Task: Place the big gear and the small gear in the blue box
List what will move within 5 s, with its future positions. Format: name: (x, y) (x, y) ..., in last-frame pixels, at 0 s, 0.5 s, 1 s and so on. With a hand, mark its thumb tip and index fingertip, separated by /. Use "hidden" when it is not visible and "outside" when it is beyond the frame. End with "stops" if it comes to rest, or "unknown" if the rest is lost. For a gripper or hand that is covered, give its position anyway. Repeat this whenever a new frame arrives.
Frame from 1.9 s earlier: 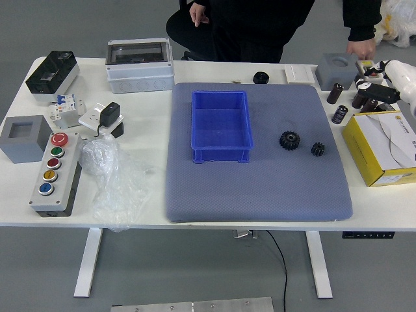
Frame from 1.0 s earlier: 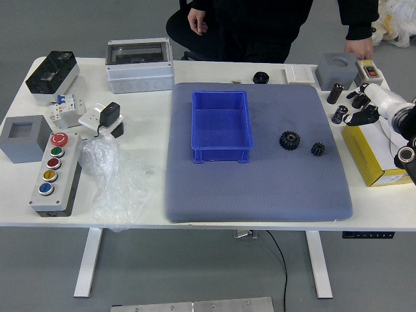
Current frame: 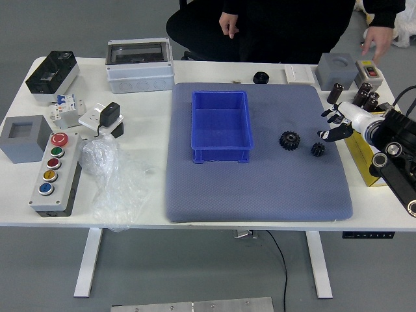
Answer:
small black gear: (318, 150) (318, 150) (318, 150) (318, 150) (318, 150) (318, 150) (317, 150) (320, 143) (326, 113) (294, 100) (248, 110)
white and black robot hand: (318, 133)/(322, 115) (317, 139)/(319, 122) (316, 145)/(318, 129) (317, 149)/(318, 134) (315, 152)/(314, 138) (315, 153)/(314, 140) (315, 153)/(311, 149) (319, 146)/(314, 143) (326, 117)/(320, 113) (294, 104)/(288, 99) (248, 114)/(242, 108)
human hand on the left: (237, 31)/(231, 38) (247, 31)/(240, 38) (252, 32)/(245, 38) (250, 32)/(243, 38) (249, 33)/(242, 39) stops
human hand on the right: (363, 54)/(375, 64) (360, 62)/(375, 75) (358, 68)/(375, 82) stops

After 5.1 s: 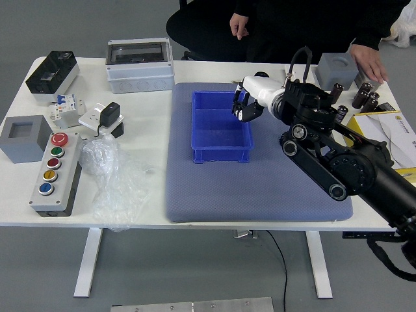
small black gear: (239, 112) (227, 120) (240, 146) stops
white and black robot hand: (239, 117)/(233, 111) (228, 125)/(221, 121) (212, 126)/(218, 99) (233, 118)/(242, 91) (268, 130)/(278, 107) (291, 142)/(293, 122) (291, 144)/(292, 125) (292, 141)/(292, 123) (291, 138)/(292, 120) (291, 138)/(291, 121) (288, 139)/(288, 120)

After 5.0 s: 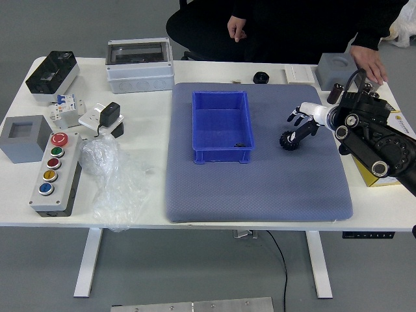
white and black robot hand: (288, 139)/(288, 120) (288, 140)/(288, 121) (288, 144)/(288, 124) (288, 148)/(287, 127) (286, 148)/(286, 127) (287, 146)/(287, 133) (290, 142)/(291, 131) (296, 139)/(297, 123) (291, 141)/(293, 120) (288, 145)/(290, 123) (287, 146)/(290, 125)

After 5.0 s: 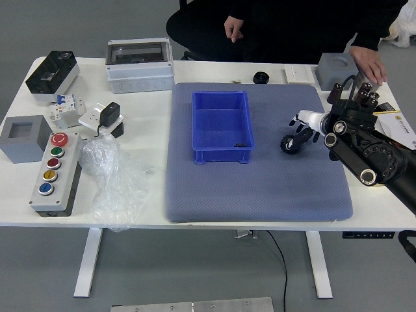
big black gear: (291, 144) (291, 144) (290, 145) (290, 146) (290, 144) (296, 135) (306, 115) (294, 100) (263, 102) (236, 111) (224, 118)
white and black robot hand: (287, 146)/(290, 125) (285, 150)/(290, 128) (284, 153)/(287, 131) (285, 152)/(285, 140) (286, 147)/(288, 136) (290, 138)/(294, 126) (301, 120)/(304, 105) (290, 106)/(292, 90) (260, 109)/(261, 93) (233, 118)/(234, 101) (221, 124)/(223, 108)

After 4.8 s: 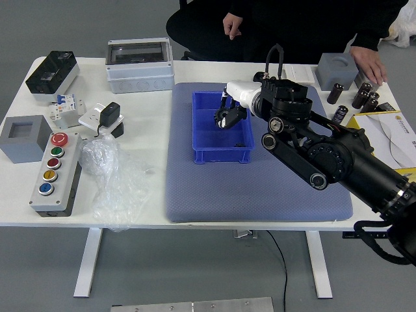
big black gear: (224, 118) (226, 118) (228, 138) (229, 143) stops
grey enclosure with clear lid: (140, 65) (140, 65) (140, 65) (140, 65) (140, 65) (140, 65) (140, 65) (140, 65) (124, 69) stops
white and black robot hand: (220, 124)/(222, 108) (223, 124)/(224, 107) (219, 123)/(225, 100) (227, 112)/(236, 84) (250, 102)/(262, 73) (277, 95)/(289, 71) (301, 89)/(310, 72) (312, 90)/(320, 74) (330, 81)/(337, 68) (345, 64)/(351, 54) (358, 50)/(362, 41)
human hand on the left: (240, 34)/(231, 39) (242, 34)/(232, 40) (242, 35)/(233, 40) (241, 37)/(233, 42) (237, 37)/(236, 40) (214, 57)/(199, 63) (203, 74)/(185, 82) (140, 42)/(125, 40) (124, 54)/(120, 44) (163, 82)/(152, 85) (184, 97)/(170, 106)
human hand on the right: (358, 68)/(375, 82) (358, 68)/(375, 82) (358, 68)/(375, 82) (356, 67)/(375, 82) (365, 57)/(382, 68) (323, 58)/(338, 67) (300, 84)/(323, 95) (297, 91)/(322, 105) (297, 92)/(322, 107) (295, 95)/(321, 109) (293, 96)/(318, 109)

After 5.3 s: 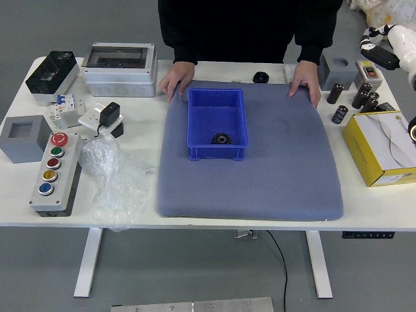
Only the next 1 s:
human hand on the left: (181, 94)/(169, 101) (175, 100)/(164, 109) (175, 97)/(163, 107)

